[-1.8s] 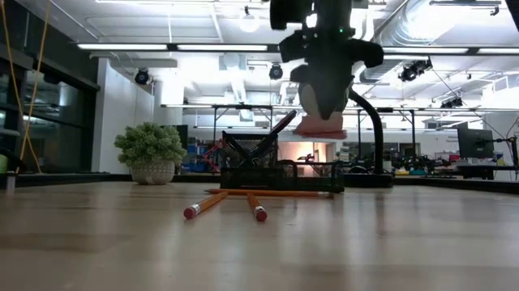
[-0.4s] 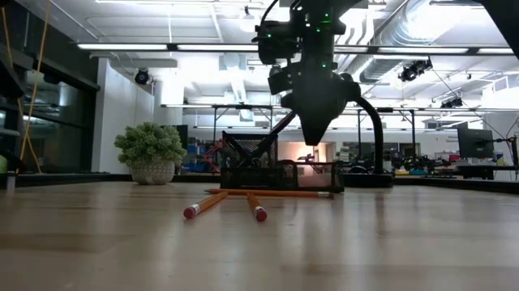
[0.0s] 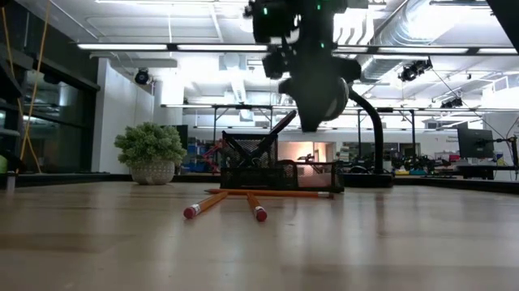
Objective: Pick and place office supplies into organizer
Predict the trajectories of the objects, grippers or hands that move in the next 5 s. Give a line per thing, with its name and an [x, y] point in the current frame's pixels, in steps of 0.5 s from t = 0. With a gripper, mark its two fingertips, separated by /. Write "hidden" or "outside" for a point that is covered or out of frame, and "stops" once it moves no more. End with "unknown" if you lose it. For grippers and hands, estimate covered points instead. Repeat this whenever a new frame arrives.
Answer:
robot's left gripper: [18, 101]/outside outside [41, 62]/[16, 64] [151, 23]/[144, 22] [177, 29]/[176, 27] [177, 55]/[177, 55] [165, 72]/[165, 72] [153, 73]/[153, 73] stops
robot's right gripper: [312, 133]/[306, 133] [309, 114]/[304, 116] [348, 123]/[345, 125] [319, 133]/[318, 133] [345, 141]/[340, 144] [326, 155]/[325, 157] [331, 170]/[332, 171] [328, 185]/[328, 185] [333, 194]/[333, 194] stops

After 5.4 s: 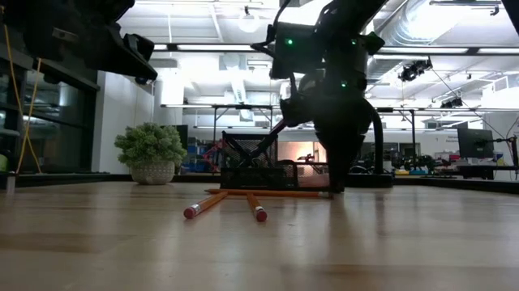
orange pencil: [269, 193] [269, 193] [266, 191] [262, 189] [259, 184] [258, 171] [273, 131] [286, 113] [278, 126] [296, 167] [302, 178]
robot's left gripper: [156, 76]/[155, 76] [156, 77]/[156, 77] [155, 82]/[154, 82] [154, 83]/[153, 83] [155, 84]/[155, 84] stops
robot's right gripper: [332, 191]/[333, 191] [327, 200]/[327, 199] [335, 202]/[335, 201] [336, 200]/[336, 200] [322, 183]/[322, 183] [319, 165]/[319, 165] [333, 104]/[333, 104] [338, 72]/[338, 72] [330, 61]/[330, 61] [325, 60]/[325, 60] [313, 72]/[318, 76]

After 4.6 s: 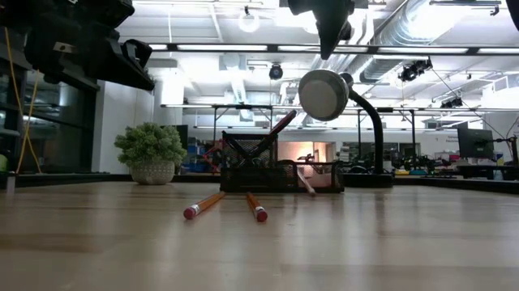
orange pencil: [301, 176] [302, 179] [302, 179] [302, 179] [302, 179] [304, 178] [317, 157] [324, 108] [284, 107] [243, 110] [220, 114]
robot's right gripper: [325, 59]/[325, 59] [304, 82]/[312, 87] [300, 139]/[322, 145] [300, 169]/[319, 173] [292, 190]/[311, 193] [300, 193]/[304, 194] [319, 180]/[322, 180] [339, 126]/[341, 127] [246, 81]/[247, 82] [229, 122]/[230, 123] [221, 129]/[221, 130]

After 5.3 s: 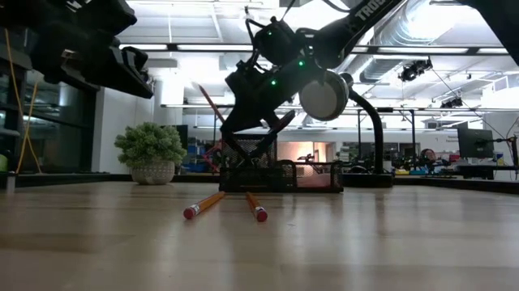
orange pencil: [221, 119] [218, 124] [228, 132] [227, 132] [221, 130] stops
robot's left gripper: [152, 95]/[152, 95] [153, 96]/[153, 96] [153, 96]/[153, 96] [153, 96]/[153, 96] [152, 97]/[152, 97] [152, 97]/[152, 97] [153, 97]/[153, 97] [153, 96]/[153, 96] [153, 97]/[153, 97] [133, 95]/[133, 95] [102, 86]/[102, 86]
robot's right gripper: [221, 129]/[222, 129] [220, 130]/[223, 132] [224, 134]/[225, 134] [225, 134]/[226, 135] [218, 125]/[223, 129] [214, 101]/[218, 106] [233, 60]/[233, 61] [258, 40]/[258, 41] outside [307, 33]/[307, 33] [330, 158]/[331, 159]

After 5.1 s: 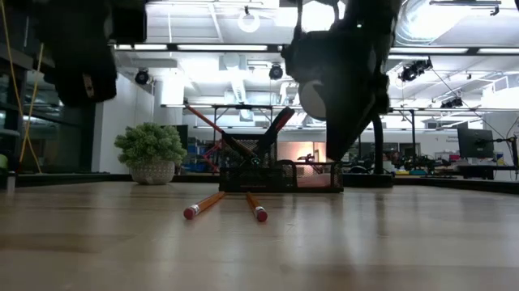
orange pencil: [206, 205] [206, 205] [206, 205] [206, 205] [206, 205] [206, 205] [206, 205] [206, 205] [214, 205] [230, 205] [235, 205]
robot's left gripper: [111, 78]/[111, 78] [114, 22]/[114, 22] [178, 78]/[178, 78] [212, 101]/[212, 101] [230, 129]/[230, 129] [261, 170]/[262, 170] [244, 186]/[244, 186] [192, 192]/[217, 189] [193, 215]/[220, 213] [200, 219]/[214, 219] [242, 172]/[255, 170]
robot's right gripper: [330, 160]/[332, 160] [338, 162]/[342, 162] [333, 70]/[333, 71] [344, 17]/[343, 17] [339, 25]/[339, 25] [341, 37]/[341, 38] [336, 35]/[336, 36] [335, 35]/[335, 35] [333, 34]/[333, 34] stops

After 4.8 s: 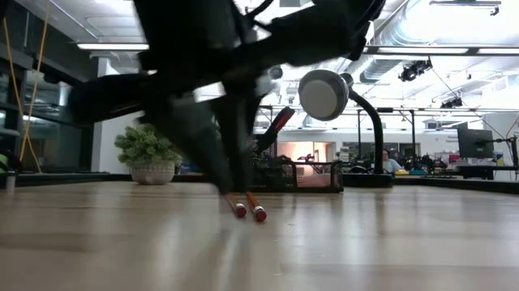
orange pencil: [235, 205] [235, 205] [235, 205] [235, 205] [234, 205] [229, 205] [232, 204] [237, 203] [244, 202] [264, 204] [285, 206]
orange pencil: [255, 206] [255, 206] [255, 206] [255, 206] [263, 206] [280, 207] [290, 207] [297, 208] [303, 209] [307, 209] [310, 209]
robot's left gripper: [228, 194]/[242, 192] [241, 172]/[257, 170] [233, 179]/[257, 178] [221, 181]/[244, 181] [226, 202]/[251, 202] [220, 211]/[239, 212] [217, 215]/[218, 215] [213, 186]/[213, 187] [169, 143]/[169, 143] [172, 110]/[172, 110] [157, 59]/[157, 59]
robot's right gripper: [329, 38]/[329, 38] [330, 32]/[330, 32] [330, 31]/[330, 32] [330, 31]/[330, 32] [329, 31]/[329, 32] [329, 31]/[329, 32] [329, 32]/[329, 33] [329, 32]/[328, 33] [329, 25]/[329, 26] [353, 25]/[353, 25] [341, 33]/[341, 34]

